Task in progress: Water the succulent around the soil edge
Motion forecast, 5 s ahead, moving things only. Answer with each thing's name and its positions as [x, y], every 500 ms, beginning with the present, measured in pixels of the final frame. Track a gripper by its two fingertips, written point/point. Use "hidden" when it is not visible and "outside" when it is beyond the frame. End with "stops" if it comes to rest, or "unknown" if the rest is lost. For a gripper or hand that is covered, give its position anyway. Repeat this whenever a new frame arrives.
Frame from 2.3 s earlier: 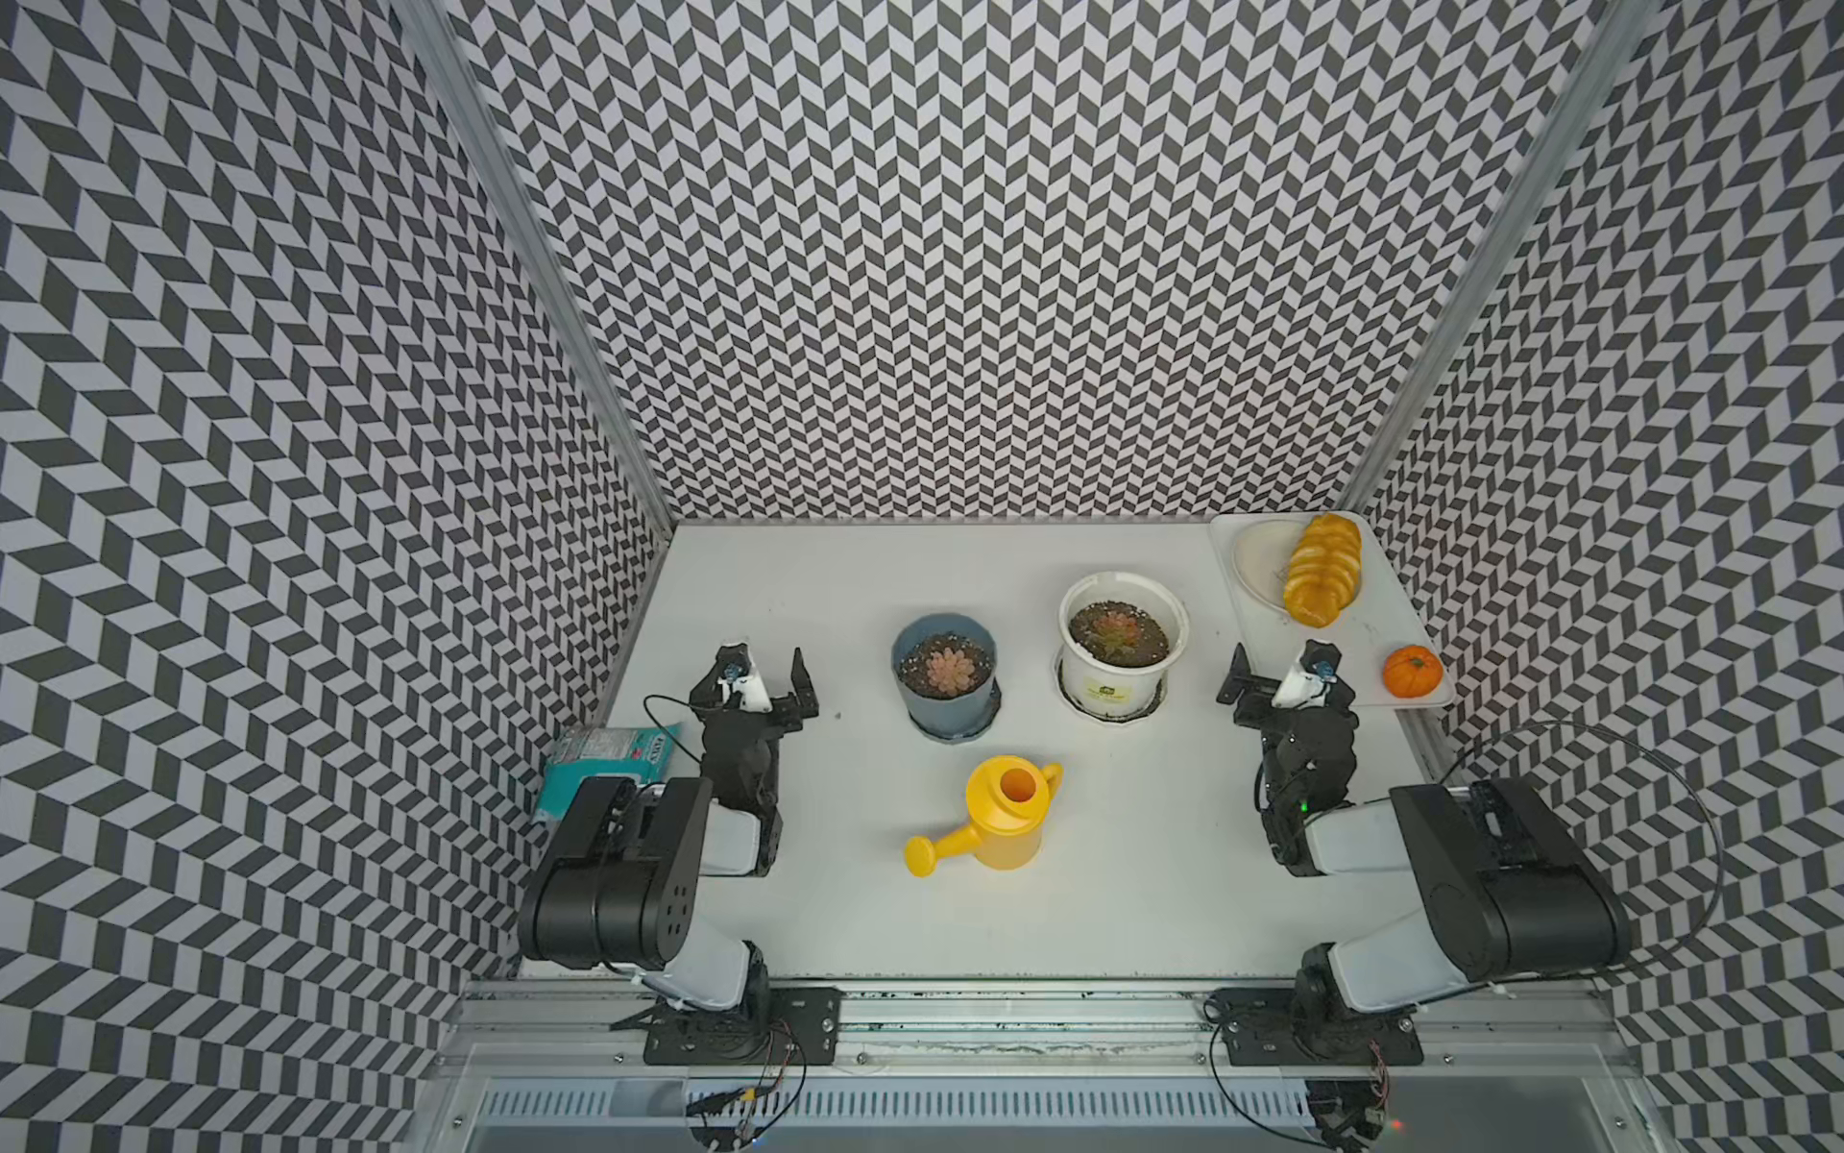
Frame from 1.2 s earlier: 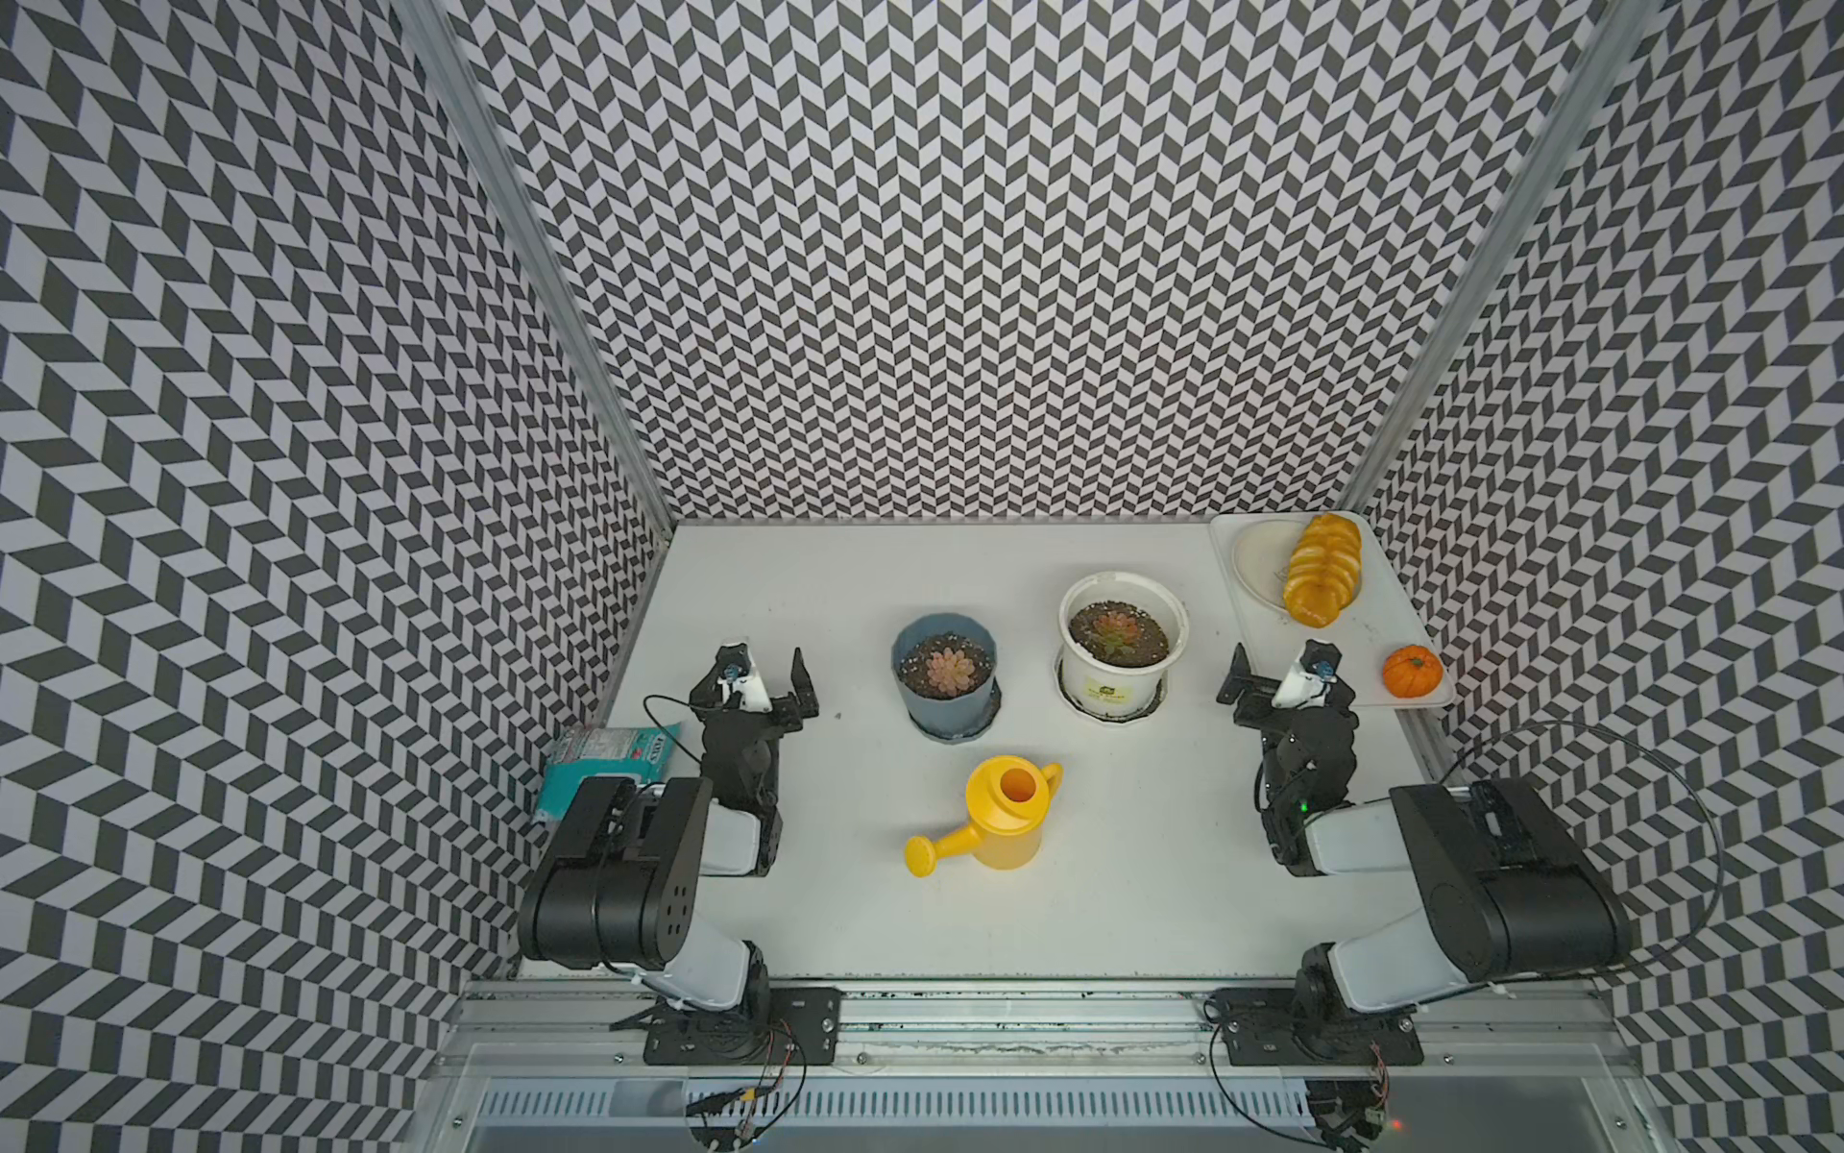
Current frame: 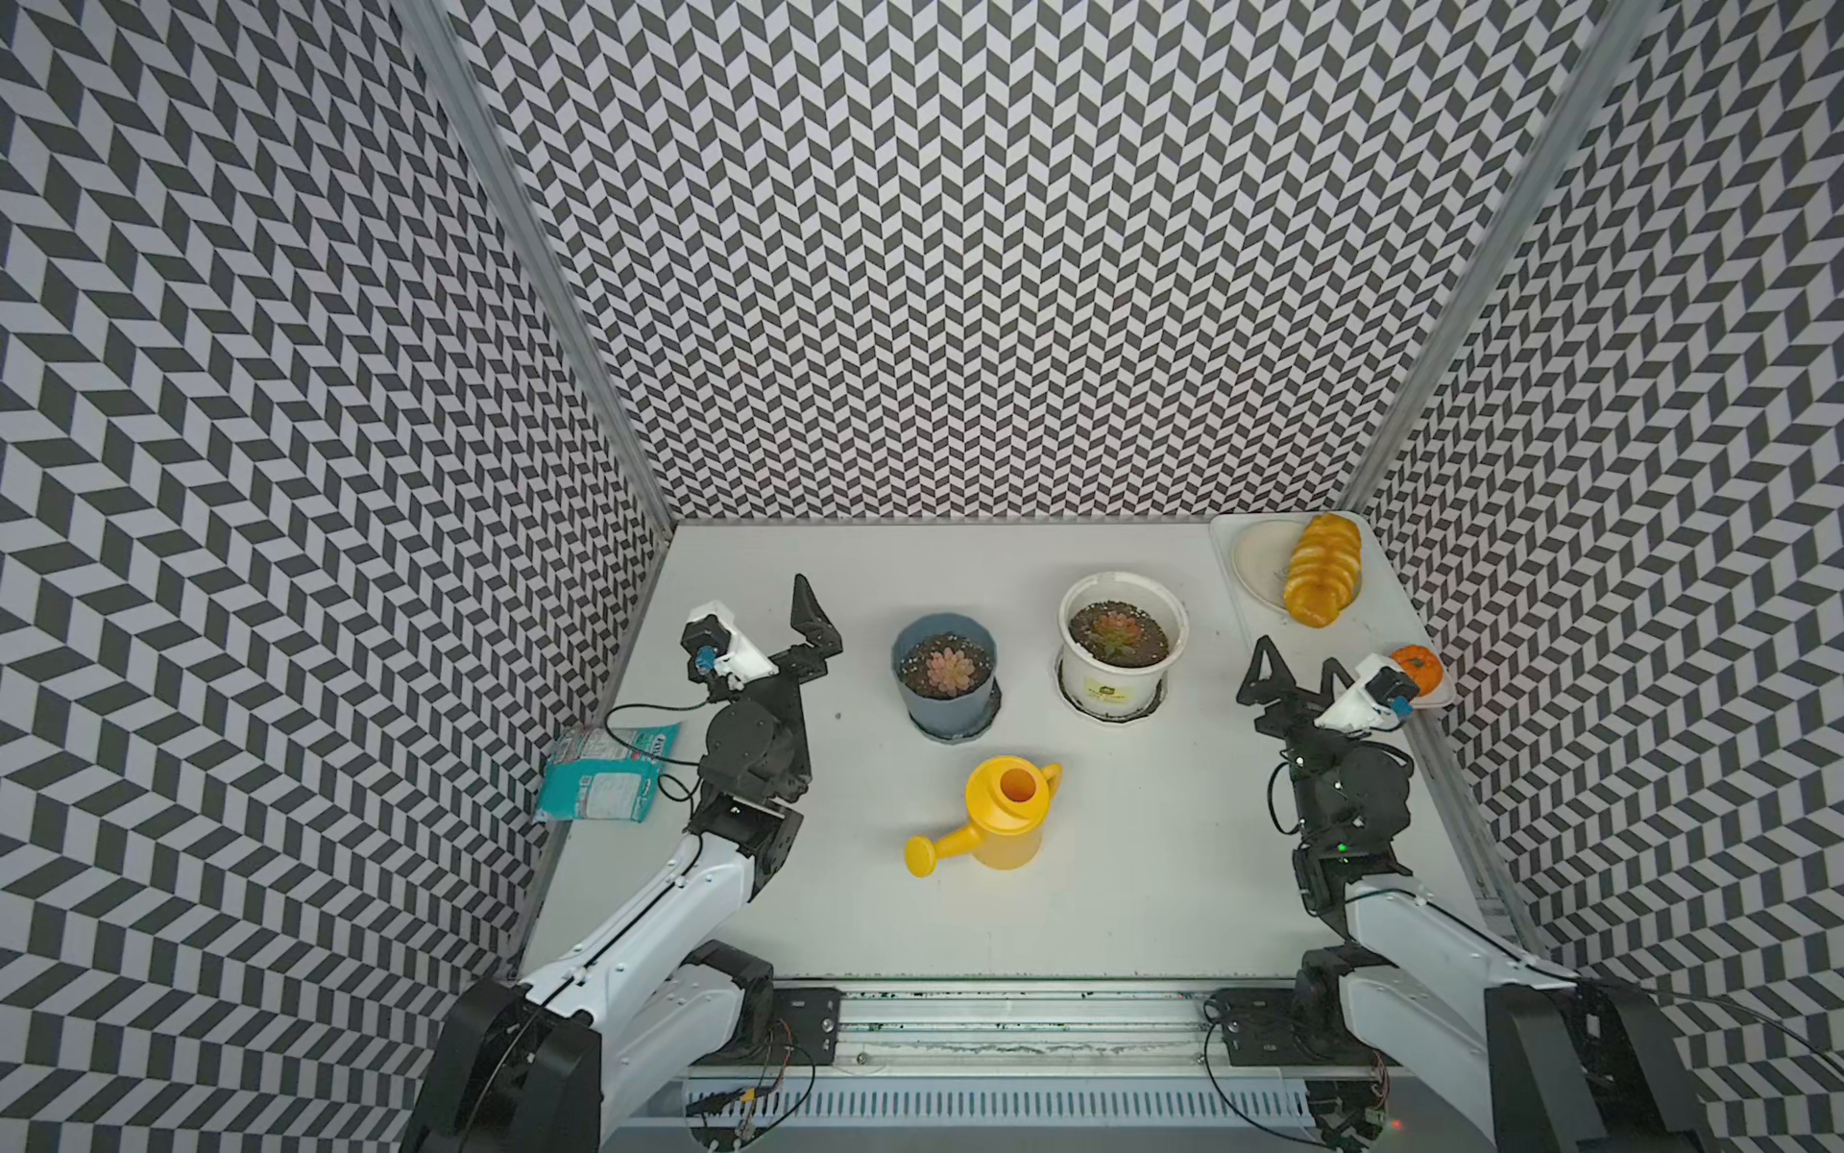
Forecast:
robot's left gripper: [722, 608]/[799, 578] [830, 586]/[916, 581] [860, 657]/[945, 687] [824, 698]/[908, 720] [833, 702]/[917, 722] [855, 721]/[935, 744] [832, 716]/[915, 733] stops
robot's right gripper: [1260, 638]/[1322, 659] [1213, 627]/[1274, 628] [1085, 677]/[1133, 630] [1027, 740]/[1060, 709] [1037, 713]/[1060, 707] [1038, 733]/[1055, 728] [1033, 758]/[1049, 752] [1050, 774]/[1079, 763] [1061, 788]/[1097, 765] [1036, 865]/[1071, 821] [1036, 861]/[1066, 825]

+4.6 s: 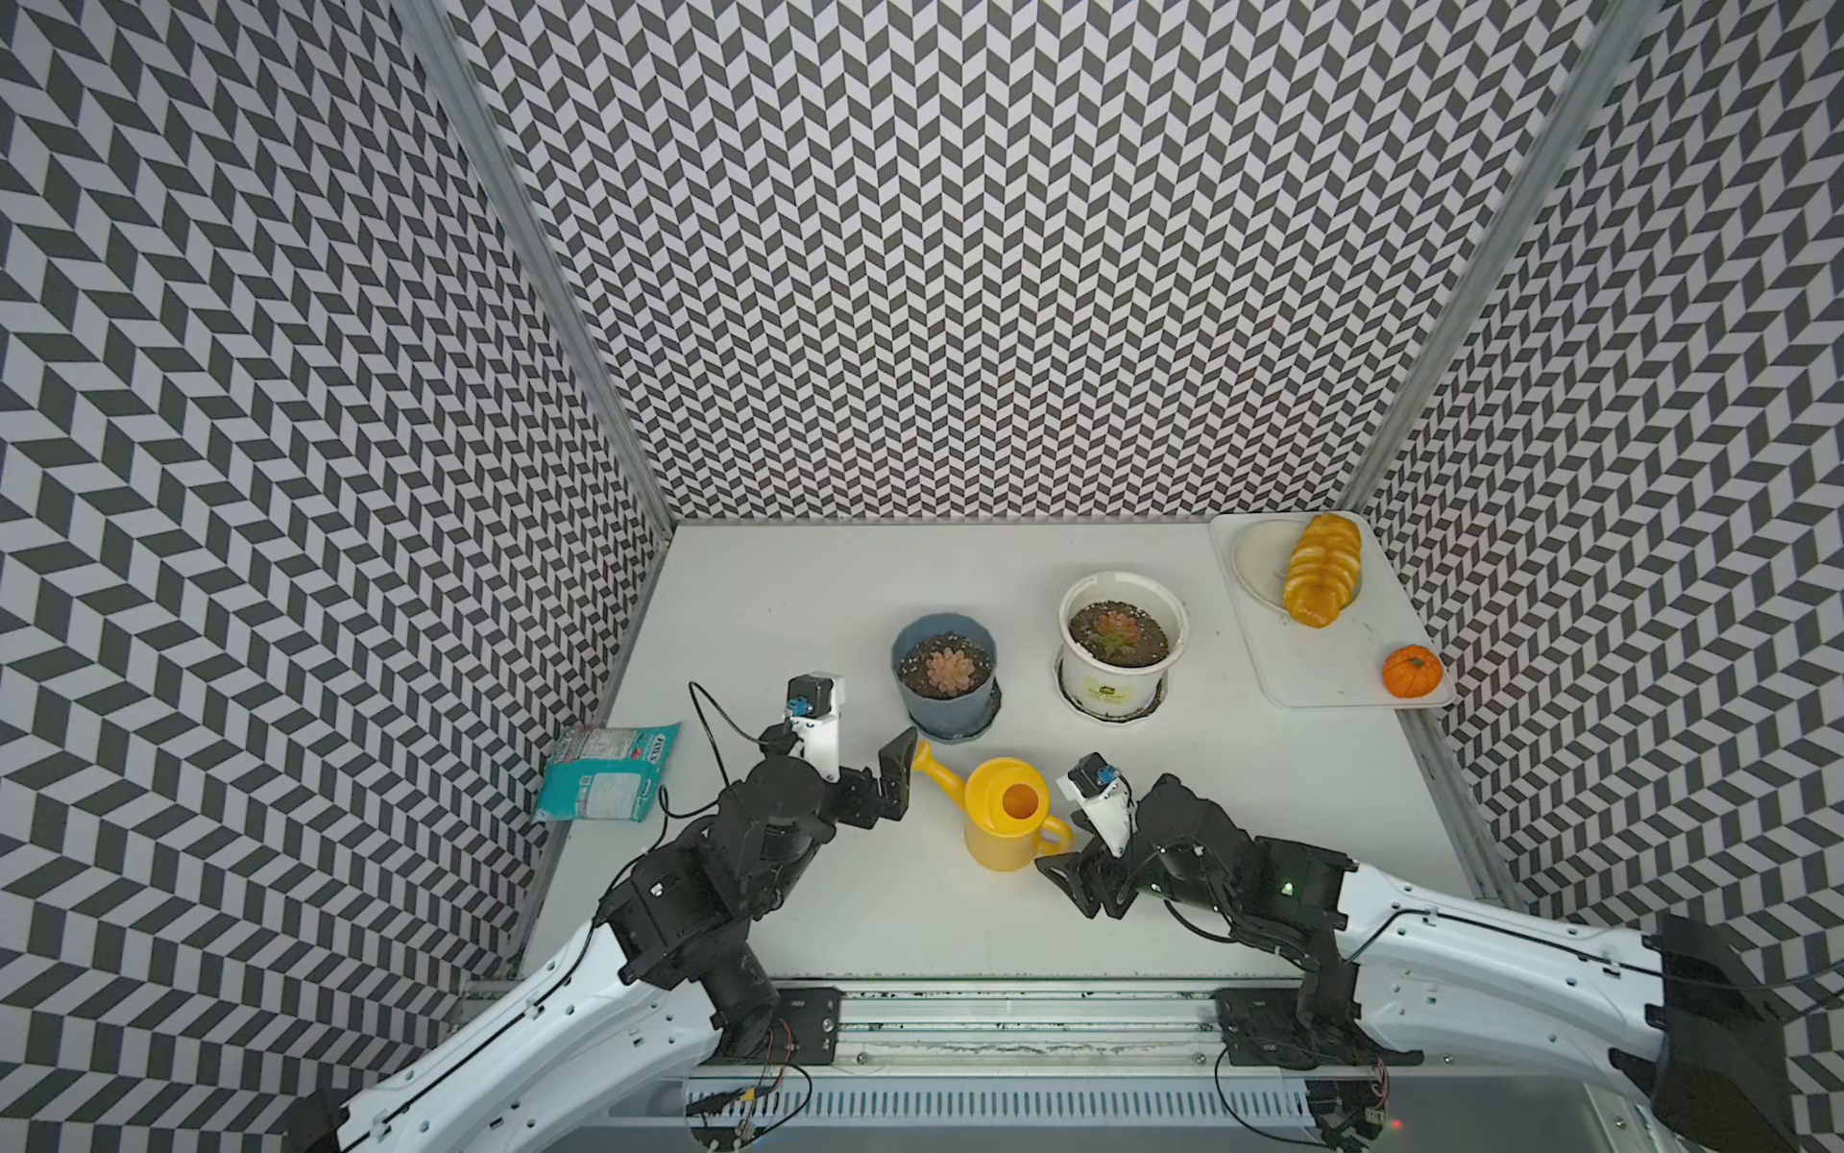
yellow watering can: [1000, 810] [999, 810] [997, 810] [999, 810] [1011, 808] [1022, 806] [1041, 792] [1087, 732] [1134, 673] [1144, 643] [1141, 643]
robot's right gripper: [1037, 864]/[1073, 820] [1035, 859]/[1063, 825] [1037, 847]/[1056, 824] [1036, 842]/[1048, 828] [1032, 850]/[1041, 838] [1035, 868]/[1044, 856] [1083, 832]/[1094, 823] [1168, 781]/[1182, 777] [1189, 708]/[1205, 707] [1150, 665]/[1164, 663] [1164, 660]/[1179, 658]

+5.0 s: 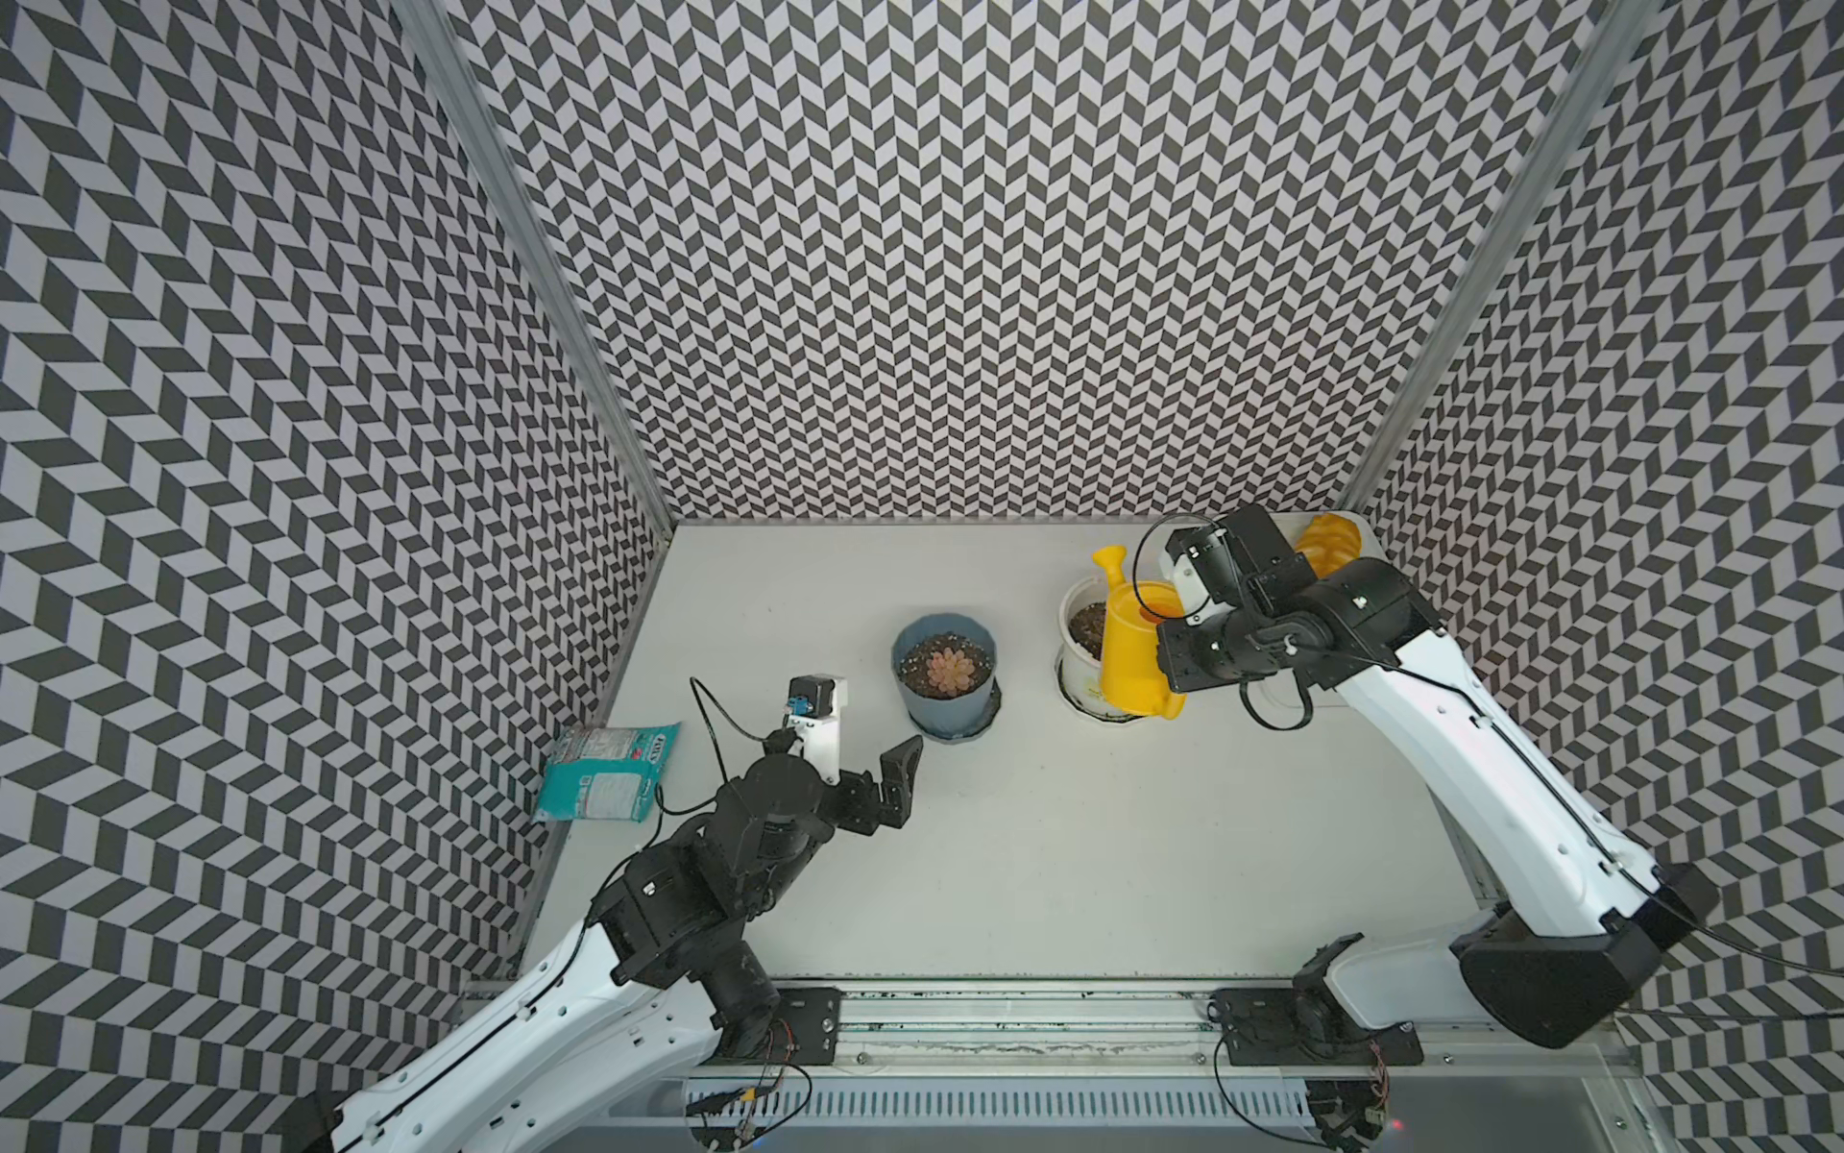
yellow watering can: [1141, 643] [1144, 651] [1138, 651] [1133, 661] [1121, 681] [1118, 691] [1132, 703] [1144, 718] [1171, 719] [1198, 716] [1200, 689]
robot's right gripper: [1164, 660]/[1179, 658] [1166, 665]/[1181, 663] [1159, 662]/[1174, 660] [1151, 669]/[1166, 667] [1140, 692]/[1154, 689] [1140, 704]/[1154, 701] [1155, 718]/[1170, 715] [1169, 735]/[1183, 732] [1196, 745]/[1211, 742] [1218, 740]/[1234, 738] [1214, 715]/[1230, 713]

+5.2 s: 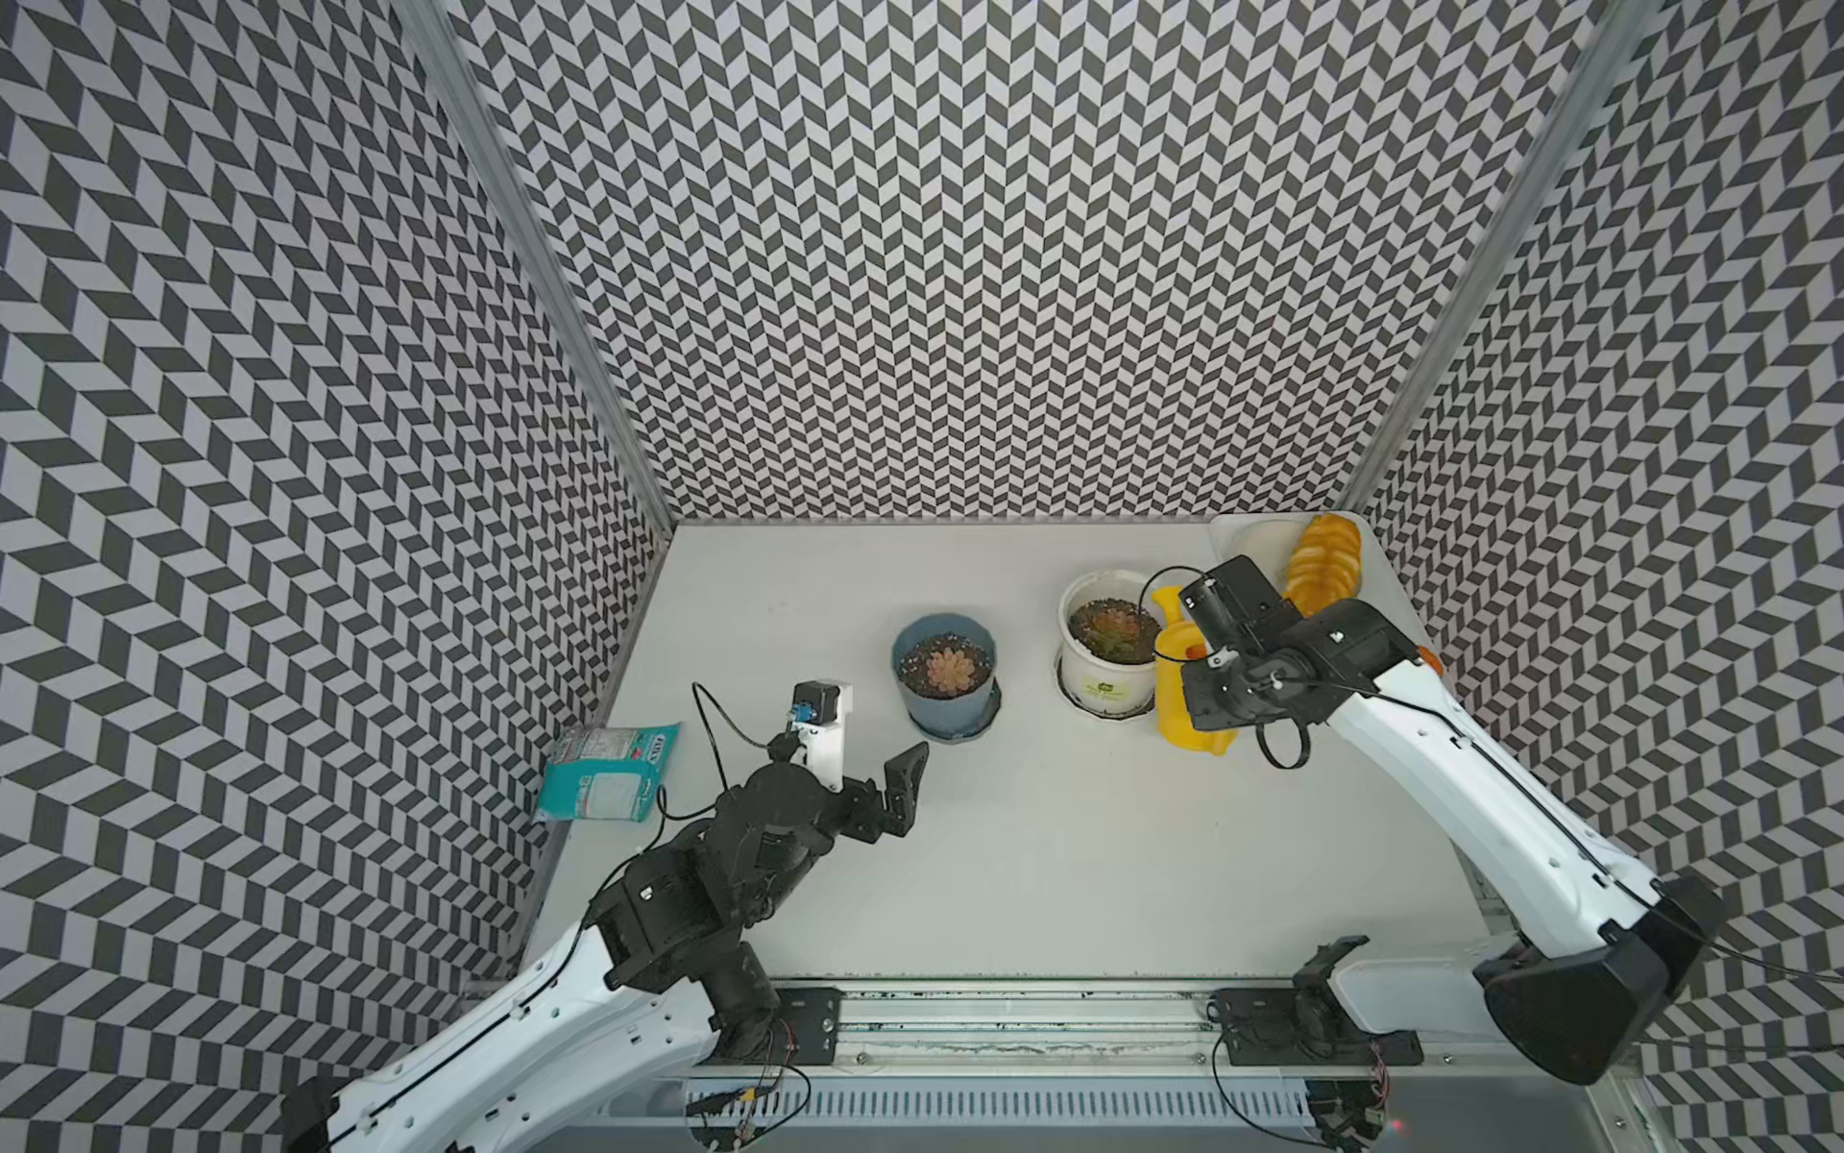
yellow watering can: [1196, 677] [1193, 651] [1191, 645] [1197, 638] [1199, 642] [1201, 645] [1190, 606] [1159, 640] [1091, 726] [1071, 783] [1055, 804]
robot's right gripper: [1209, 700]/[1225, 697] [1200, 677]/[1216, 674] [1200, 670]/[1215, 666] [1204, 659]/[1219, 653] [1212, 669]/[1226, 661] [1211, 664]/[1224, 656] [1206, 647]/[1221, 639] [1186, 663]/[1201, 658] [1115, 761]/[1128, 756] [1097, 824]/[1110, 821] [1062, 850]/[1077, 850]

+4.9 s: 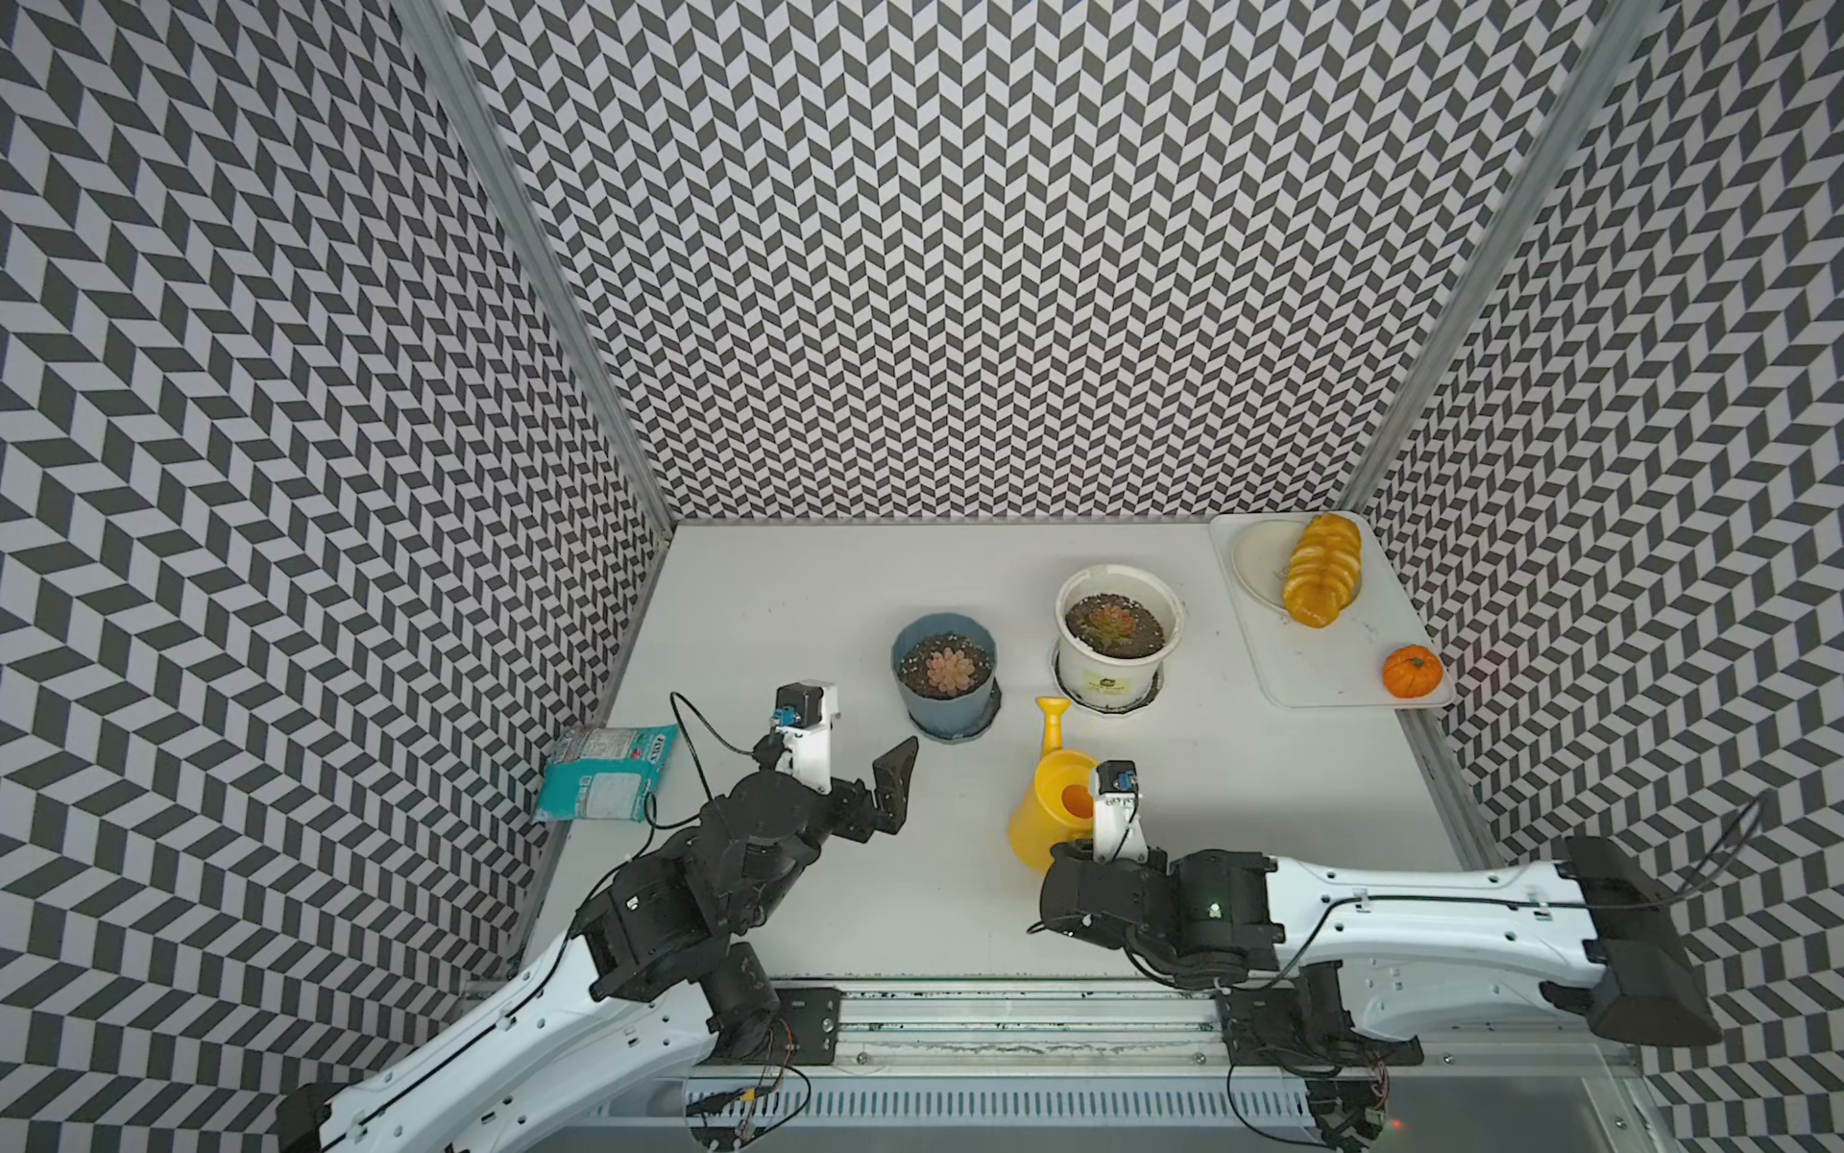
yellow watering can: [1057, 804] [1046, 804] [1027, 805] stops
robot's left gripper: [832, 725]/[914, 743] [826, 724]/[908, 739] [820, 726]/[902, 739] [807, 725]/[889, 739] [809, 725]/[891, 742] [804, 724]/[886, 746] [805, 720]/[888, 739] [960, 792]/[1029, 825] [1002, 885]/[1060, 898] [989, 864]/[1040, 871] [1009, 845]/[1032, 851]
robot's right gripper: [1068, 848]/[1083, 848] [1044, 851]/[1059, 854] [1018, 845]/[1033, 849] [994, 840]/[1037, 852] [994, 828]/[1043, 828] [1071, 691]/[1129, 677] [1146, 694]/[1195, 698] stops

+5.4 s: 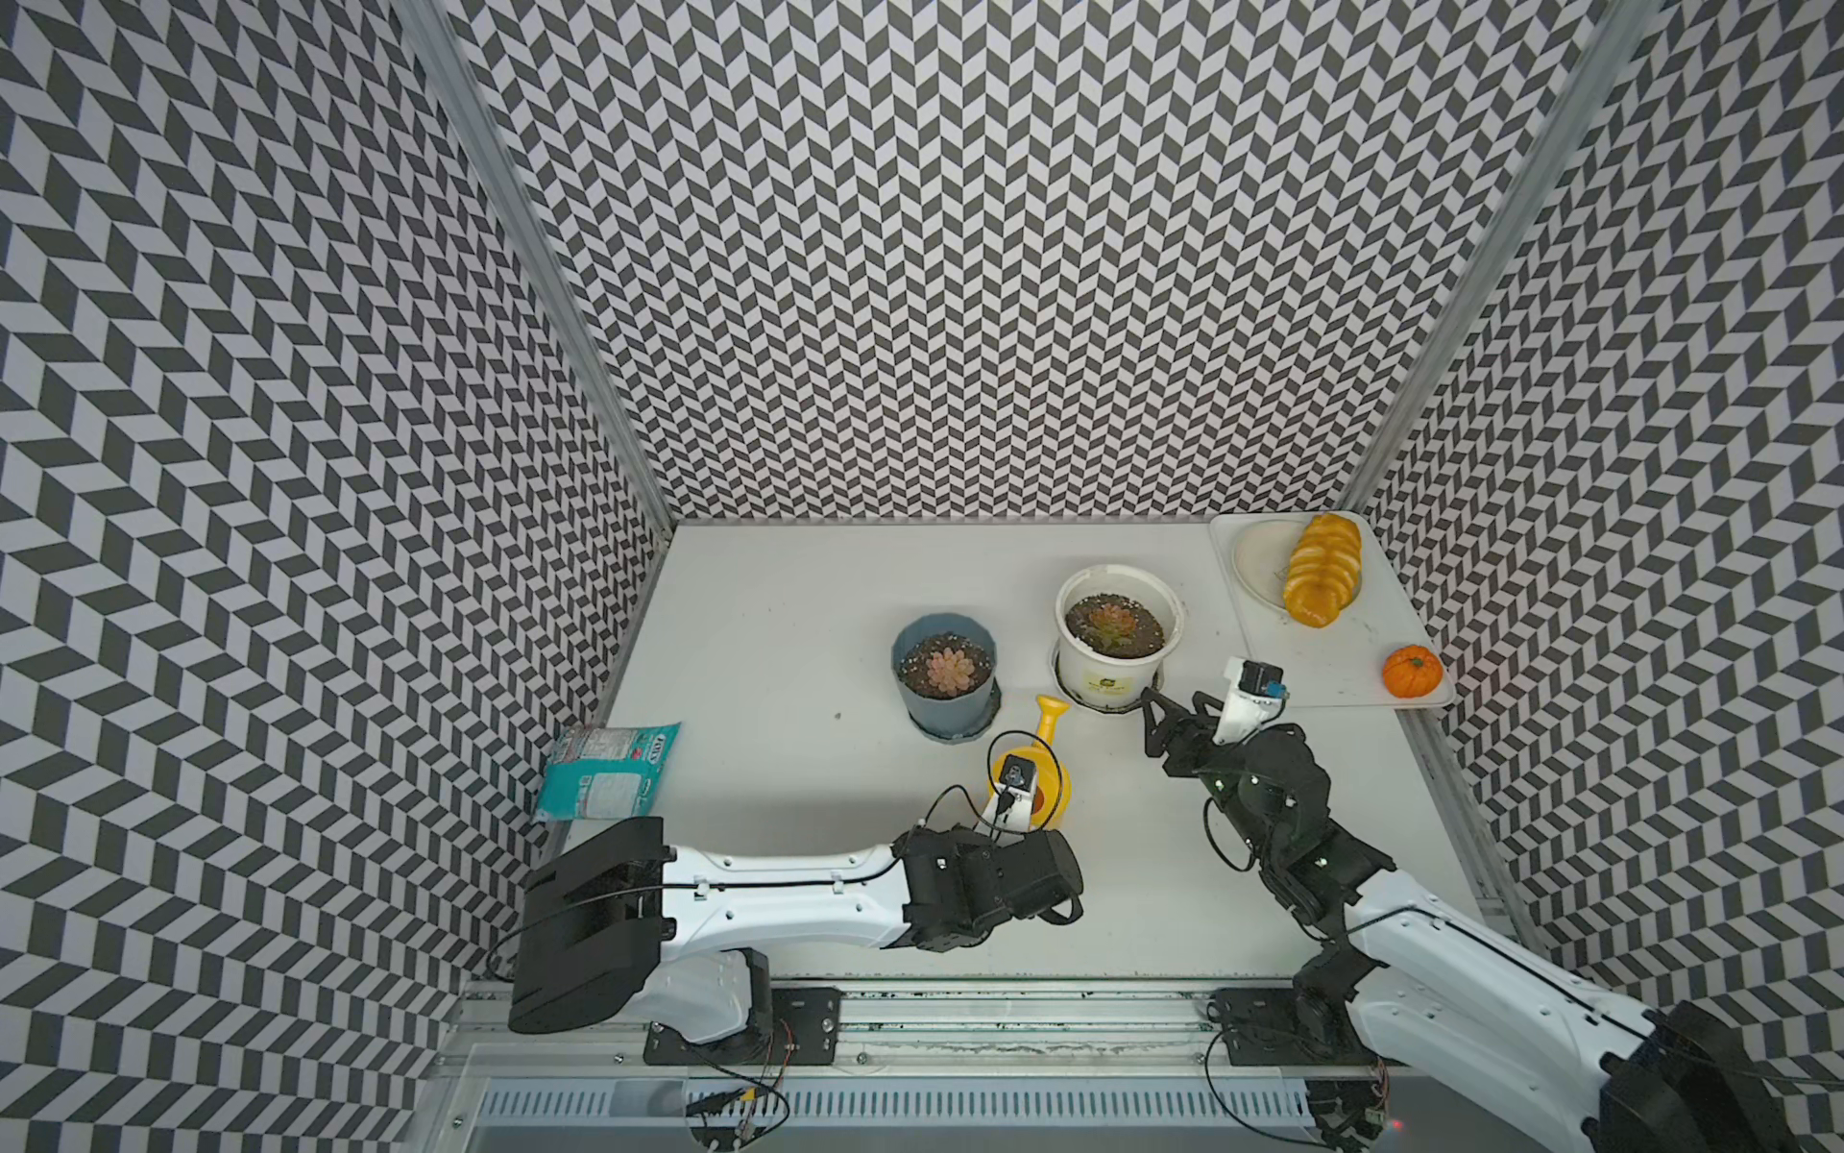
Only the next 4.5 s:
yellow watering can: [1029, 787] [1032, 787] [1032, 787] [1017, 781] [975, 771] [933, 761] [913, 758] [928, 761] [942, 744] [955, 716]
robot's left gripper: [1006, 838]/[1025, 845] [995, 830]/[1026, 843] [1006, 838]/[1018, 843] [988, 828]/[1001, 834] [922, 819]/[936, 824] [868, 779]/[882, 782] [884, 780]/[897, 783] [897, 786]/[911, 790] [912, 766]/[926, 769] [927, 737]/[941, 738]

